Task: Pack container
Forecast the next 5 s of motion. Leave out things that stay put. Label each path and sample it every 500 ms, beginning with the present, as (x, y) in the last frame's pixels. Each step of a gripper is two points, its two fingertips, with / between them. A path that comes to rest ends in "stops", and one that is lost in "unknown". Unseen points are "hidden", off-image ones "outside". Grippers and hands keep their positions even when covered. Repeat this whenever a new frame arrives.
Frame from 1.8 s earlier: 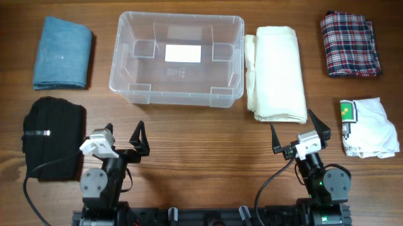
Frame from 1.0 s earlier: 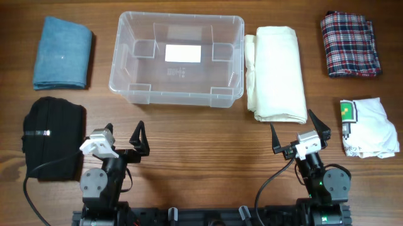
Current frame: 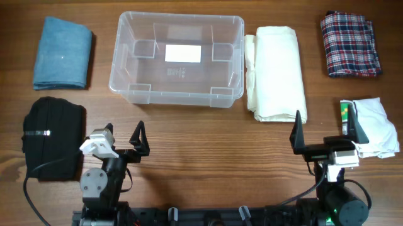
folded cream cloth: (276, 74) (276, 74) (276, 74) (276, 74) (276, 74) (270, 77) (276, 70) (266, 38) (235, 26) (210, 30) (184, 35)
robot's right gripper: (296, 110)/(345, 105) (287, 41)/(329, 30) (295, 53)/(318, 55) (290, 65)/(311, 67) (282, 75)/(301, 77) (278, 73)/(287, 77) (286, 71)/(286, 71) outside outside (176, 28)/(175, 26) (182, 21)/(182, 19)

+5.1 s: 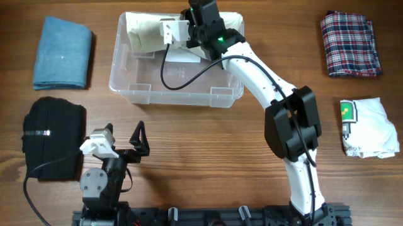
folded cream cloth: (184, 35) (182, 39) (179, 73) stops
folded plaid cloth: (350, 45) (350, 45) (350, 45) (350, 45) (350, 45) (348, 43) (339, 40) (316, 32) (257, 26) (171, 37) (139, 46)
robot's right gripper: (181, 21)/(181, 20) (176, 38)/(175, 21) (172, 58)/(182, 15) outside (371, 31)/outside (366, 44)/(391, 49) (353, 42)/(356, 44) (335, 18)/(337, 18) outside (167, 15)/(170, 16) (138, 34)/(140, 34)

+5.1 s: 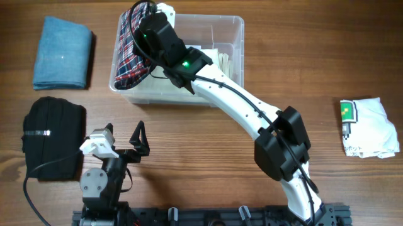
folded plaid cloth: (135, 48) (139, 53) (151, 55) (161, 60) stops
white shirt with green print: (369, 128) (369, 128) (369, 128) (369, 128) (369, 128) (369, 128) (369, 128) (374, 131) (365, 126) (287, 100) (209, 75)
robot's right gripper: (137, 35)/(140, 35) (125, 38)/(151, 44) (133, 48)/(164, 44) (171, 49)/(194, 42) (301, 39)/(334, 55) (351, 101)/(382, 120) (327, 105)/(359, 108) (351, 116)/(379, 121) (350, 107)/(351, 108) outside (178, 29)/(179, 28)

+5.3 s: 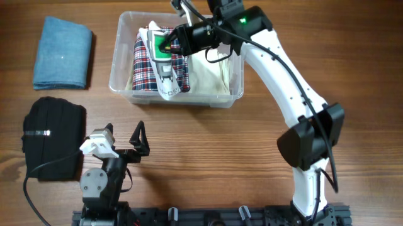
white shirt with green print: (162, 60) (173, 57) (185, 53) (189, 56) (198, 58) (210, 58) stops
robot's right gripper: (162, 49)/(163, 49) (225, 31)/(227, 30) (203, 36)/(204, 36) (179, 53)/(180, 52) (206, 40)/(210, 39) (219, 37)/(245, 30) (224, 42)/(224, 42) (218, 51)/(219, 51) (198, 48)/(208, 42) (198, 79)/(199, 79) (189, 52)/(217, 35)

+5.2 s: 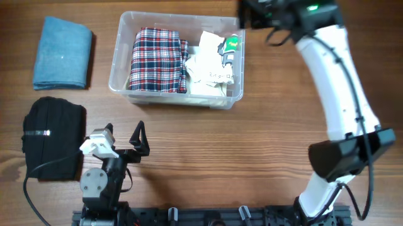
folded black garment: (54, 139) (54, 139) (54, 139) (54, 139) (54, 139) (54, 139) (46, 138) (61, 127) (103, 94) (148, 42) (178, 46)
robot's left gripper: (113, 124)/(142, 122) (112, 123)/(142, 121) (88, 134)/(123, 124) (72, 112)/(109, 104) (48, 123)/(84, 124) (52, 130)/(84, 135) (67, 128)/(68, 128) (70, 115)/(70, 115) (91, 83)/(92, 83) (157, 25)/(157, 25) (166, 38)/(167, 38)
robot's right gripper: (237, 14)/(271, 9) outside/(354, 3) stops

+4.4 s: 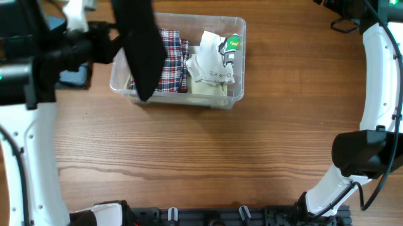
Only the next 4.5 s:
folded black garment: (140, 41) (179, 45) (176, 47) (174, 49) (197, 49) (214, 49) stops
robot's left gripper: (132, 31)/(132, 31) (174, 35)/(174, 36) (171, 44)/(171, 44) (173, 46)/(173, 46) (217, 44)/(217, 44) (219, 40)/(247, 42) (184, 36)/(196, 40) (167, 68)/(177, 71) (198, 82)/(207, 87) (212, 77)/(222, 82)

